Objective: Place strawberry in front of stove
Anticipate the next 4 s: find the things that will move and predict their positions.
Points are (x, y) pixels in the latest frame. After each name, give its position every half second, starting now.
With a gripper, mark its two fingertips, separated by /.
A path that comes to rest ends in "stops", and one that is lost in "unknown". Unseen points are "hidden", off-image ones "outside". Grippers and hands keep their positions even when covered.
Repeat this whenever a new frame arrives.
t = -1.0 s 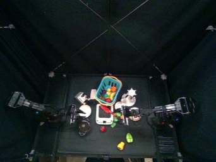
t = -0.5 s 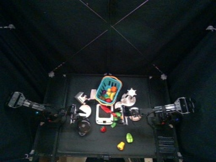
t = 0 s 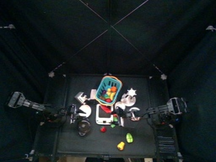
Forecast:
robot's right gripper: (110, 124)/(110, 116) (108, 128)/(107, 120) (105, 134)/(104, 126) (106, 132)/(105, 127) (104, 127)/(104, 123) (103, 127)/(102, 123) stops

